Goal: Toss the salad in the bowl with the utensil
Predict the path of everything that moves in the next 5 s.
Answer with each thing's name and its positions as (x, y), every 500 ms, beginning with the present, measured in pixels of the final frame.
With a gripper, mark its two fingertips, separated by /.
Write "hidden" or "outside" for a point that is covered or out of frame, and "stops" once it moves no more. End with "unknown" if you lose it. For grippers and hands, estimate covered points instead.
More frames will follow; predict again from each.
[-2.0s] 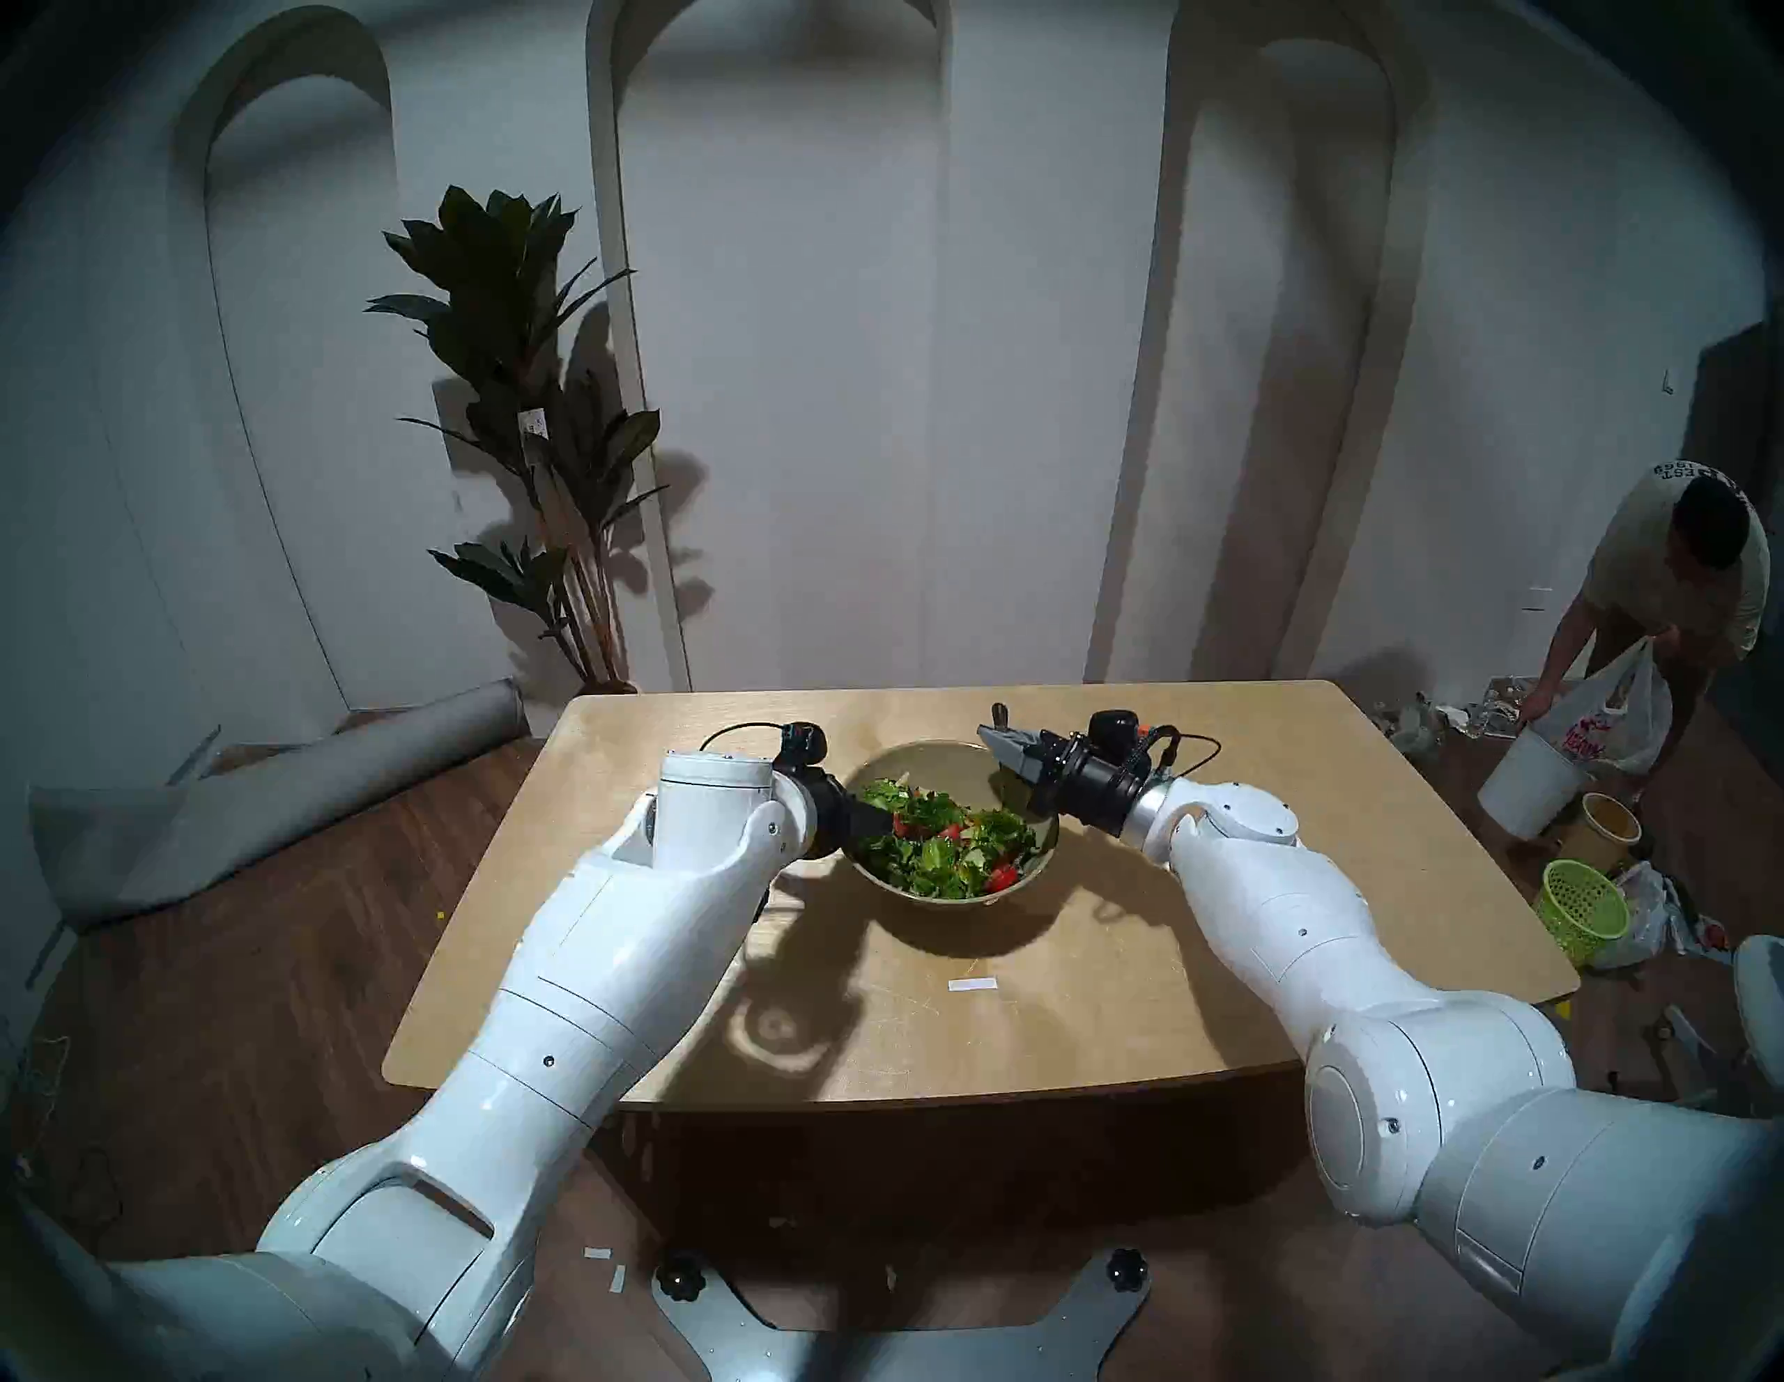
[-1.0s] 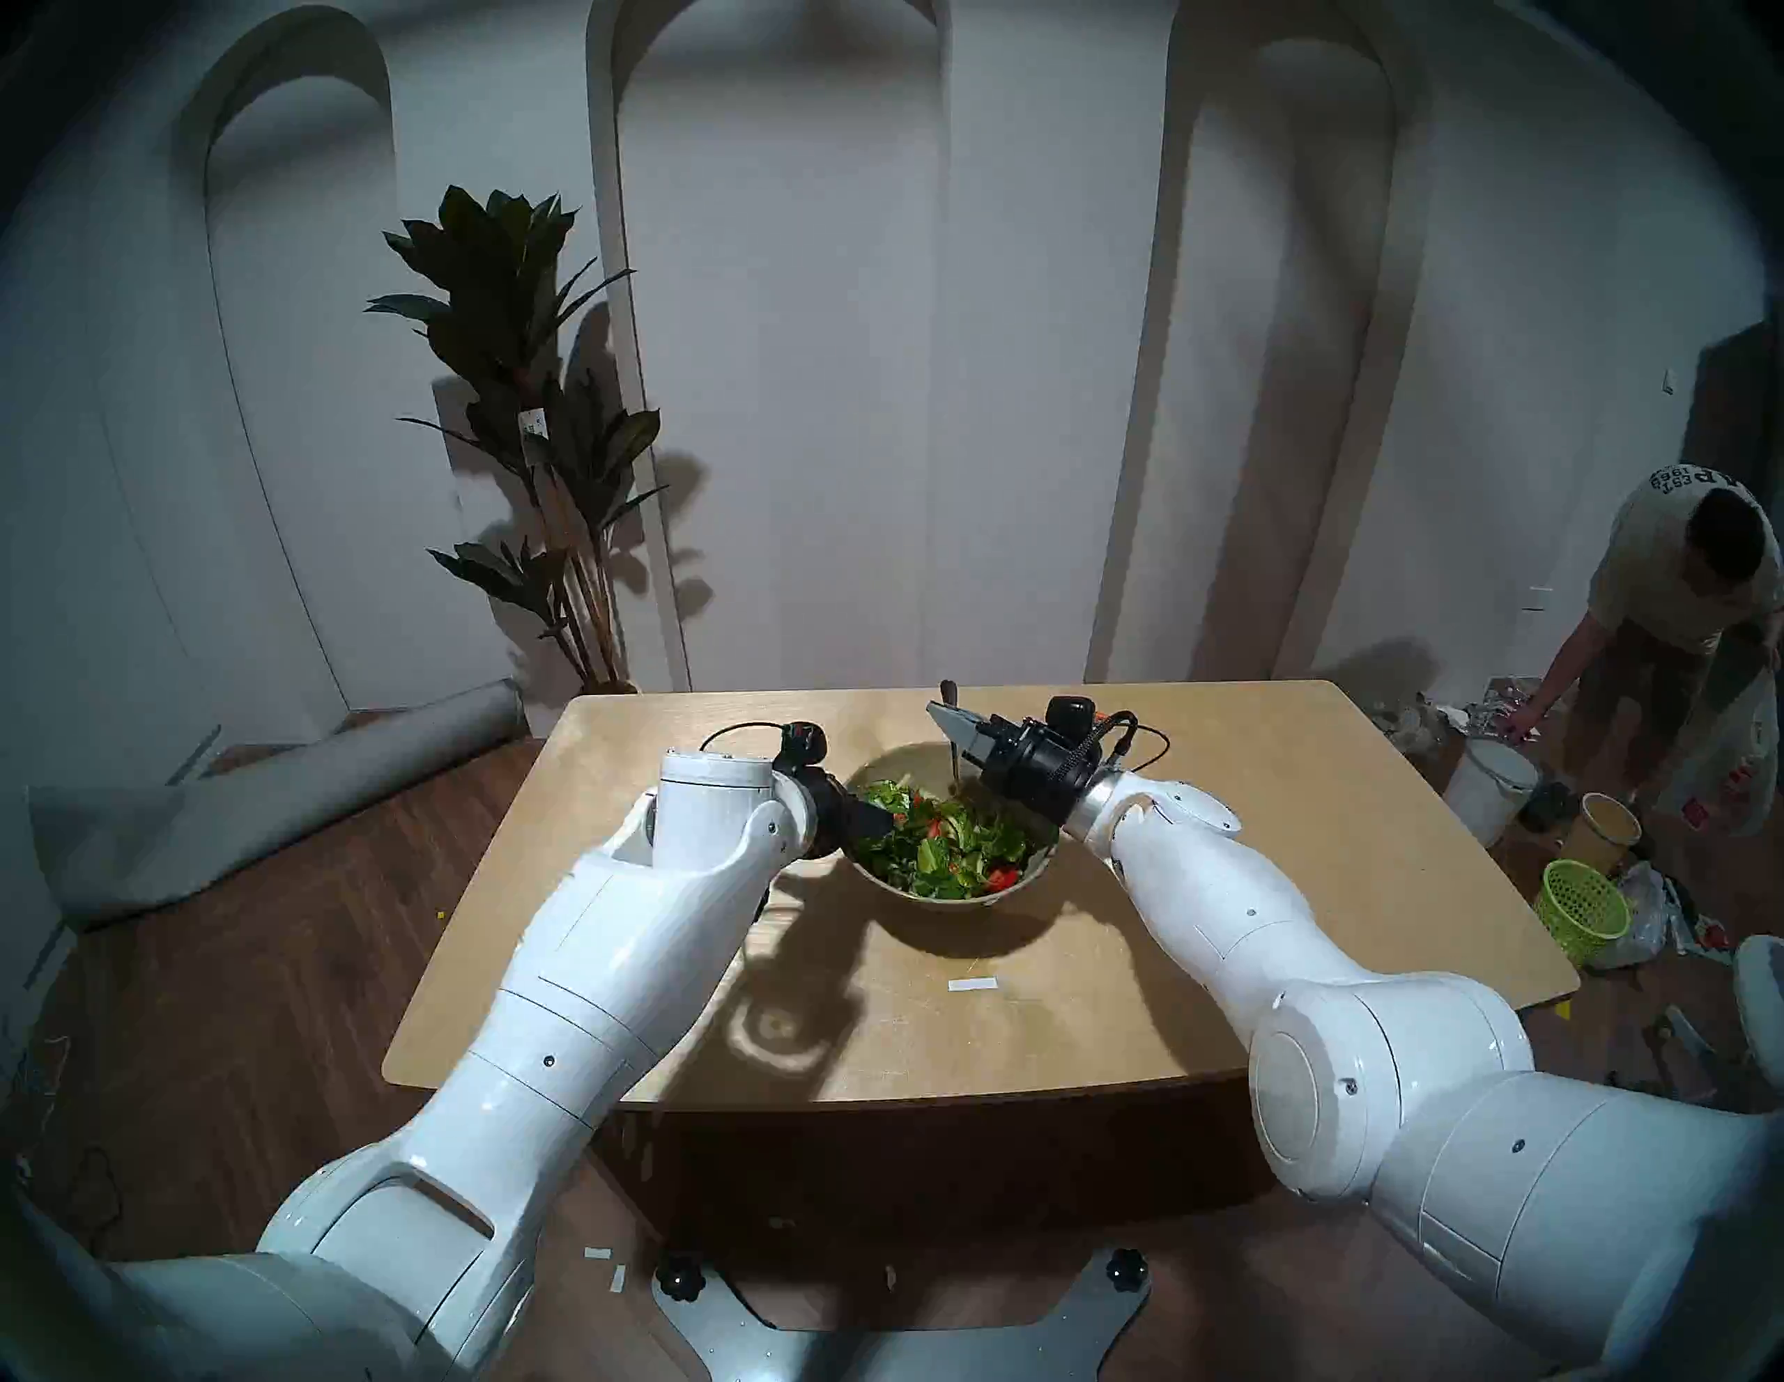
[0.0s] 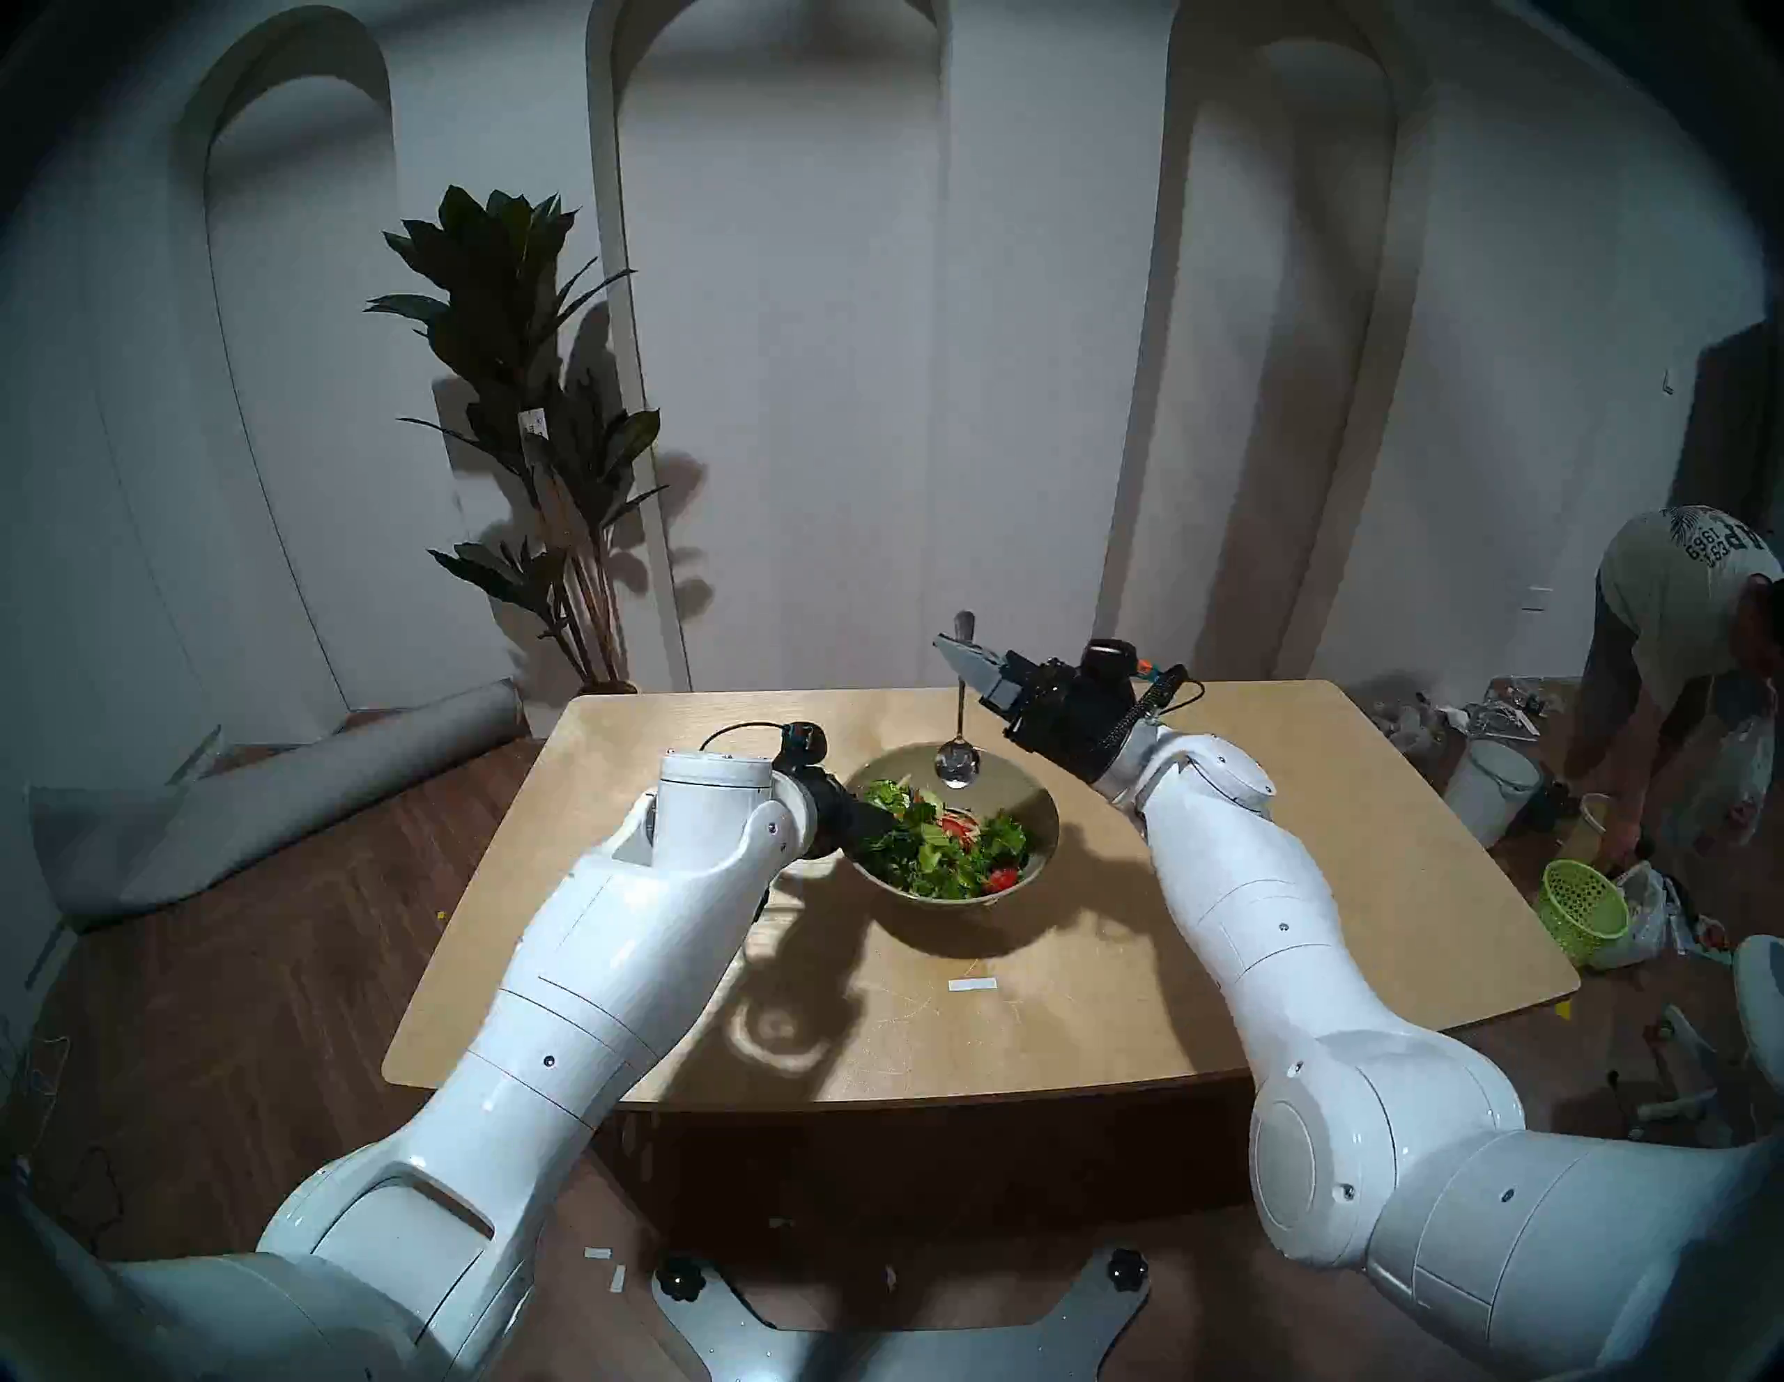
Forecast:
metal spoon: (959, 708) (900, 769) (906, 802) (942, 825) (940, 822) (958, 799) (980, 770) (971, 770) (956, 771) (965, 748) (985, 717)
robot's right gripper: (936, 647)/(935, 648) (862, 710)/(861, 711) (869, 742)/(868, 744) (908, 768)/(907, 769) (899, 768)/(898, 769) (934, 749)/(933, 750) (957, 711)/(956, 712) (939, 716)/(937, 717) (921, 719)/(919, 719) (914, 710)/(912, 710) (948, 664)/(947, 664)

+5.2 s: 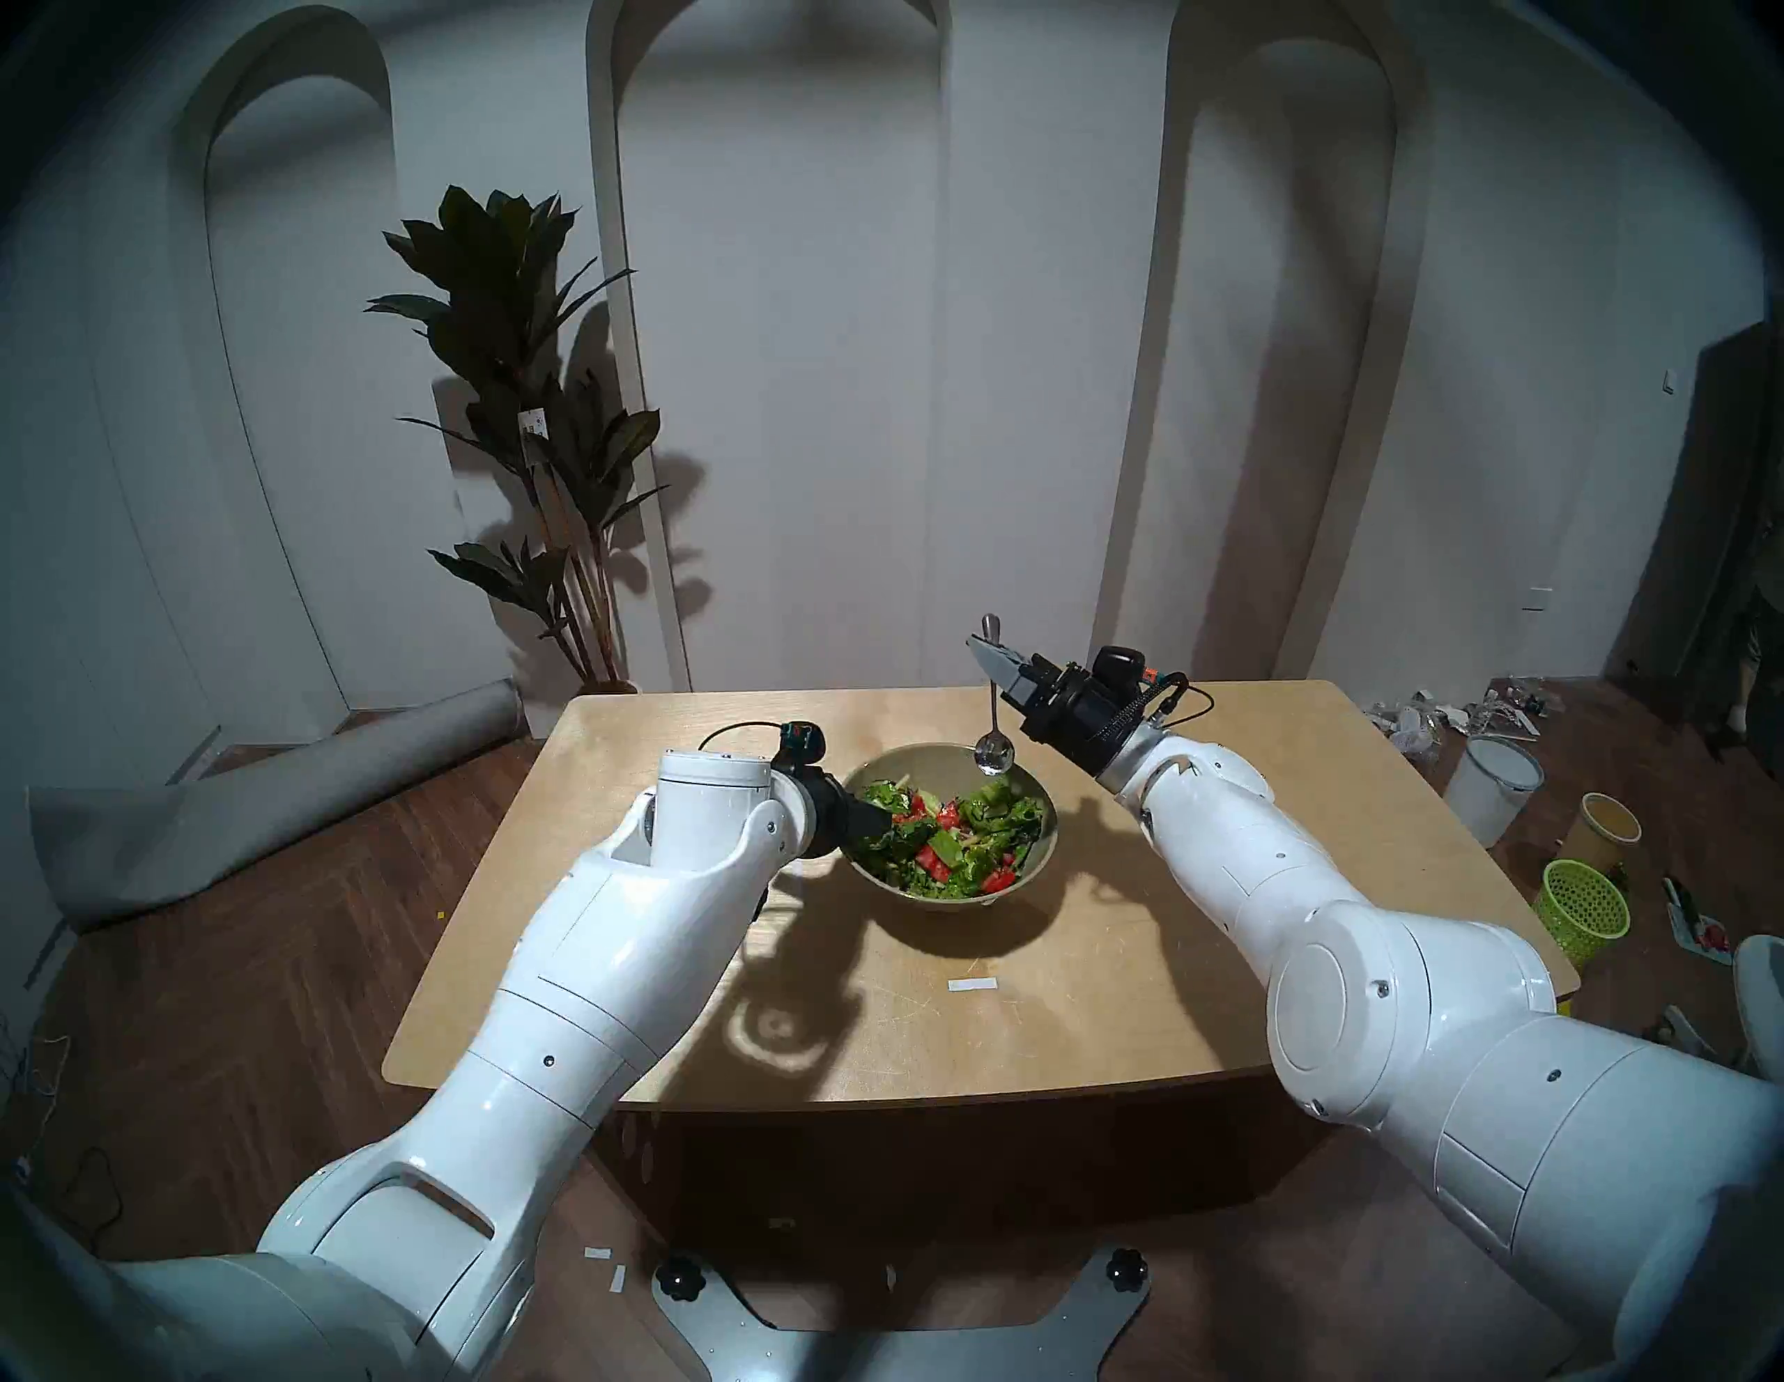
metal spoon: (992, 705) (954, 757) (932, 769) (906, 761) (956, 702) (923, 749) (923, 739) (918, 748) (909, 753) (908, 738) (944, 712)
robot's right gripper: (967, 646)/(966, 647) (922, 711)/(921, 711) (891, 722)/(890, 723) (862, 711)/(862, 712) (920, 648)/(919, 649) (884, 697)/(883, 698) (884, 684)/(883, 685) (877, 706)/(876, 707) (862, 718)/(861, 719) (866, 686)/(864, 686) (914, 652)/(913, 652)

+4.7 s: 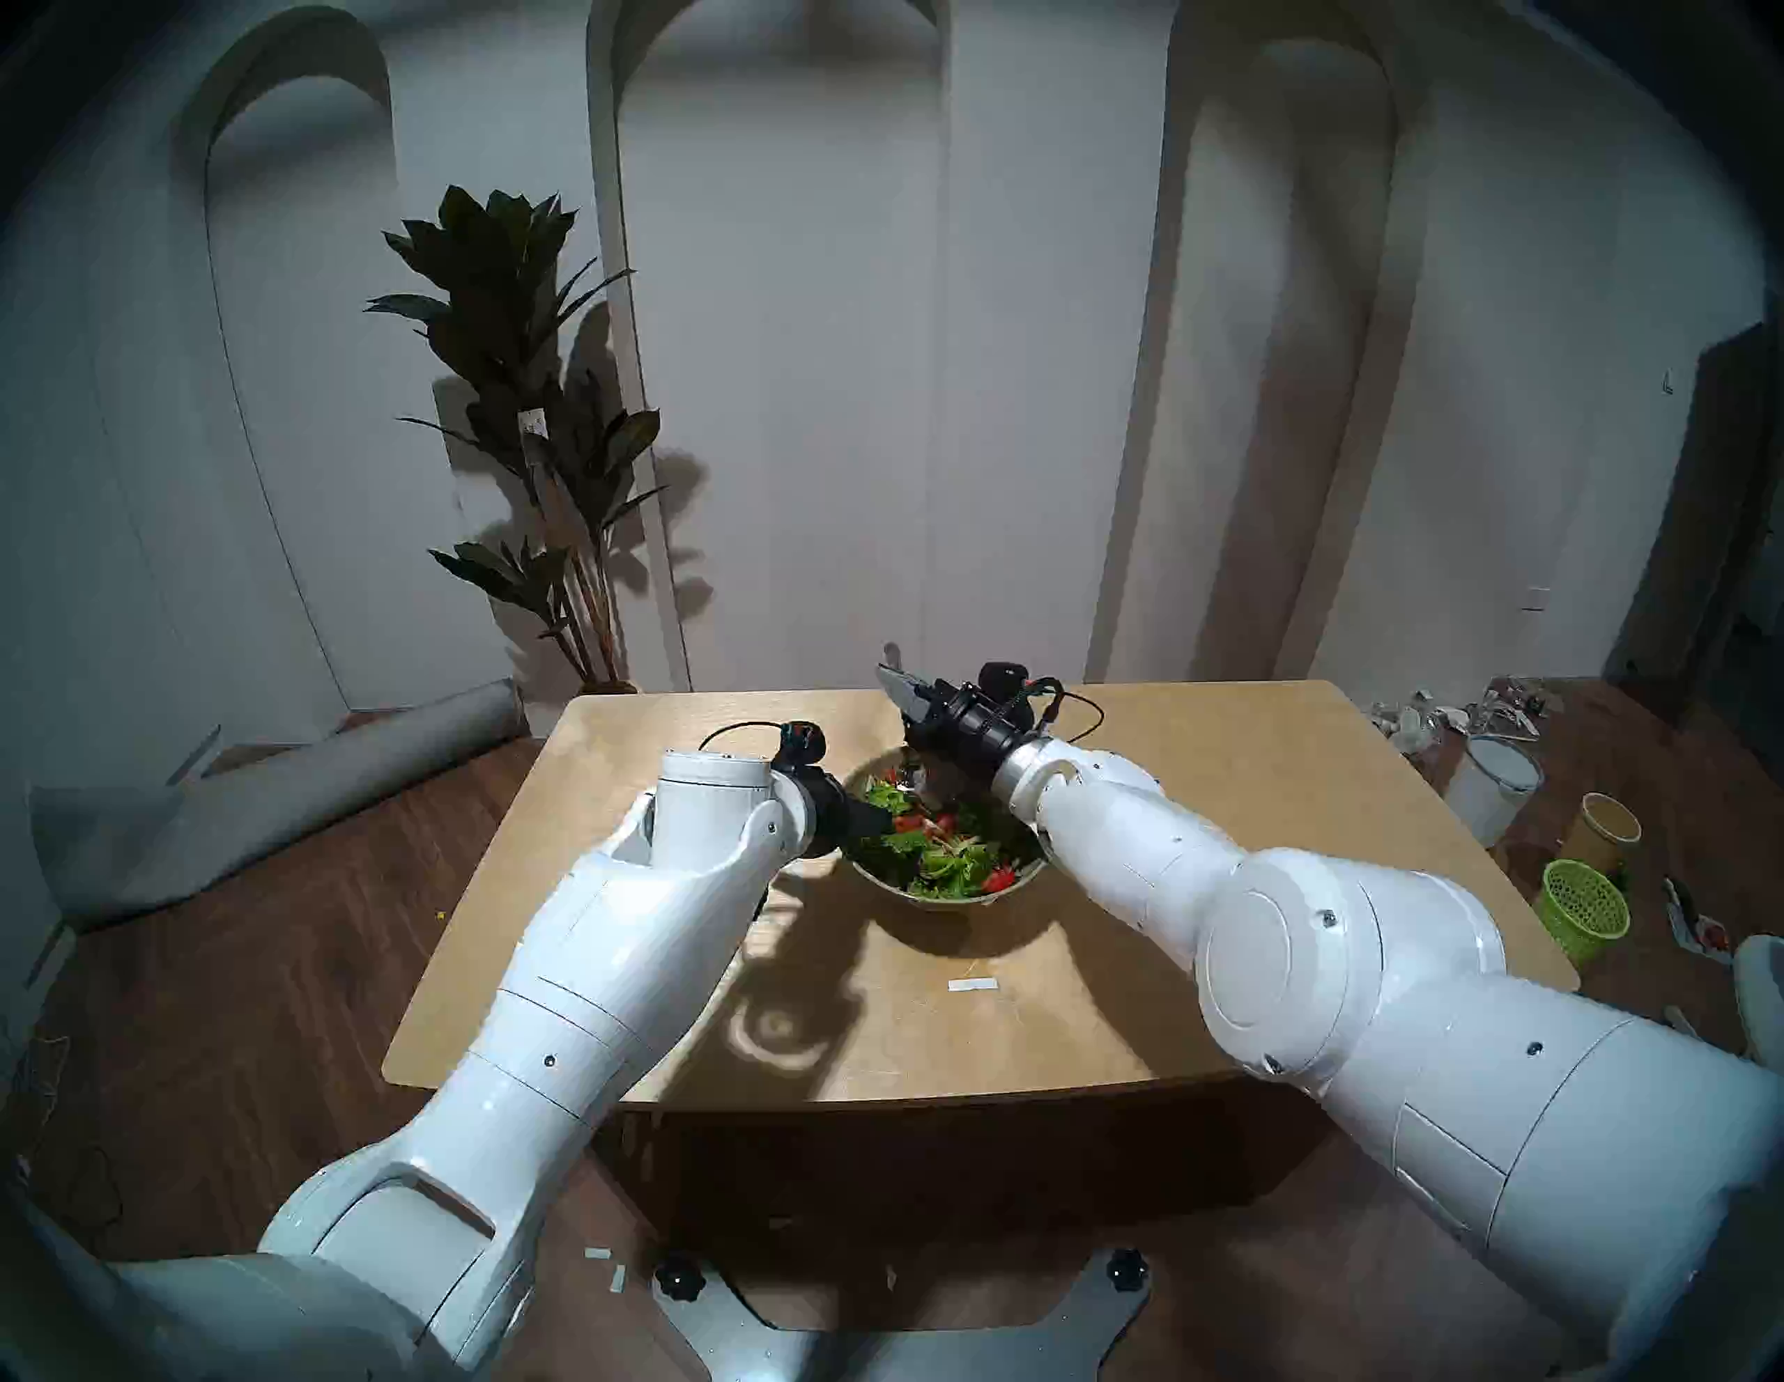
metal spoon: (909, 727) (967, 702) (1009, 707) (1042, 717) (1052, 729) (1058, 728) (1066, 731) (1069, 738) (1059, 748) (1050, 759) (1039, 755)
robot's left gripper: (850, 806)/(853, 807) (850, 806)/(853, 807) (850, 806)/(853, 807) (850, 806)/(853, 807) (850, 806)/(853, 807) (850, 806)/(853, 807) (848, 812)/(863, 815) (833, 800)/(902, 812) (783, 758)/(855, 766) (652, 740)/(725, 729) (611, 748)/(683, 729)
robot's right gripper: (876, 673)/(875, 674) (943, 644)/(942, 644) (985, 666)/(985, 667) (1034, 653)/(1033, 654) (1055, 661)/(1054, 661) (1067, 659)/(1066, 659) (1073, 663)/(1072, 663) (1077, 665)/(1076, 665) (1087, 650)/(1086, 650) (1064, 691)/(1063, 691) (1038, 693)/(1037, 692)

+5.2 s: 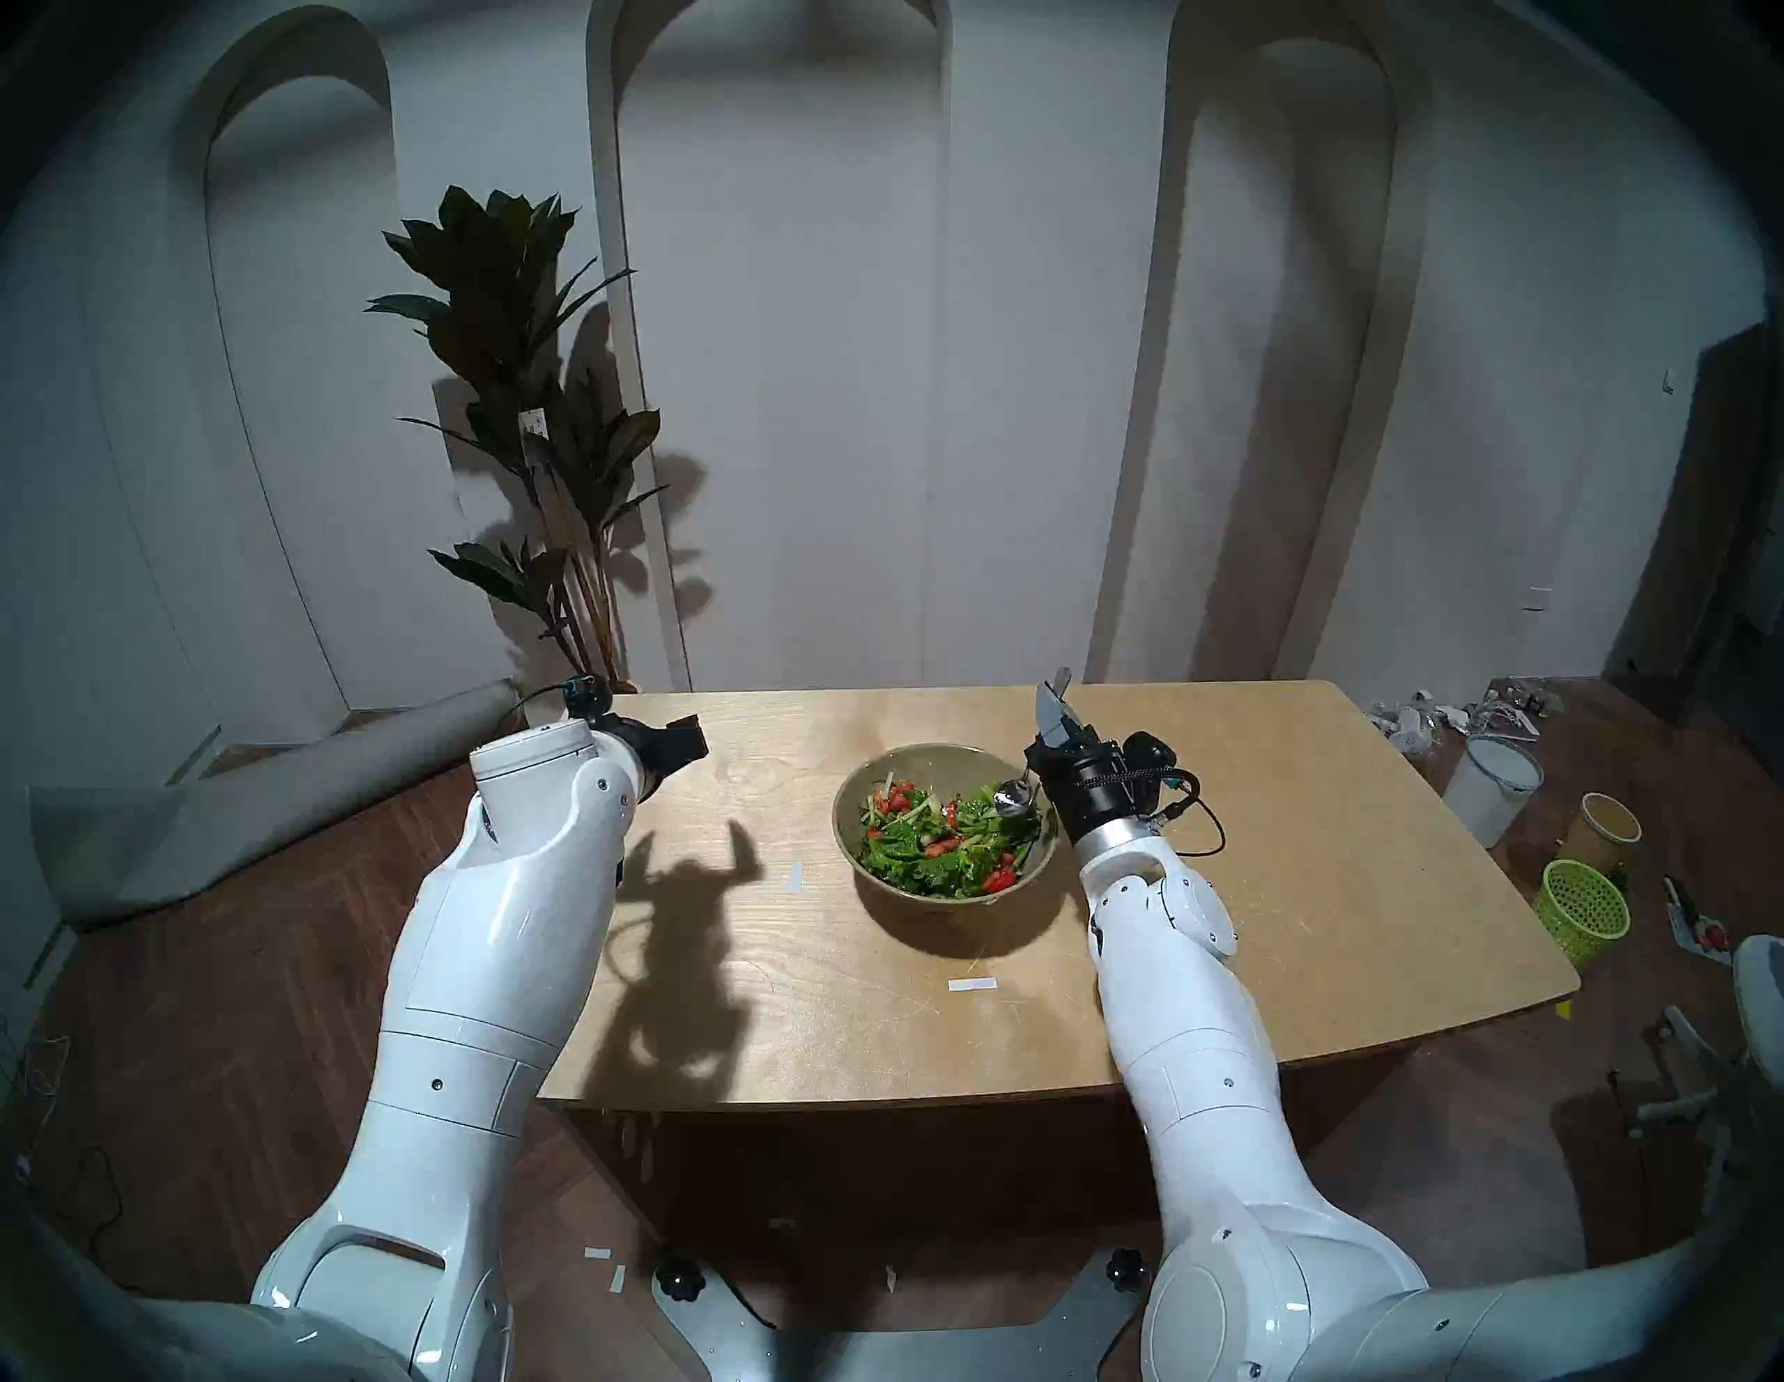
metal spoon: (1034, 752) (1017, 769) (1029, 788) (1034, 795) (1032, 803) stops
robot's left gripper: (611, 752)/(683, 731) (622, 760)/(693, 740) (625, 760)/(696, 739) (632, 759)/(702, 739) (636, 760)/(707, 740) (640, 760)/(712, 740) (641, 755)/(713, 735) (646, 711)/(724, 701) (620, 674)/(705, 672) (576, 636)/(658, 631) (592, 630)/(668, 630)
robot's right gripper: (1039, 691)/(1038, 690) (1023, 710)/(1021, 710) (1036, 725)/(1034, 725) (1040, 736)/(1038, 735) (1042, 739)/(1034, 736) (1065, 738)/(1026, 722) (1106, 718)/(1063, 697) (1198, 690)/(1139, 672) (1241, 722)/(1171, 711) (1226, 730)/(1152, 724) (1222, 732)/(1146, 726)

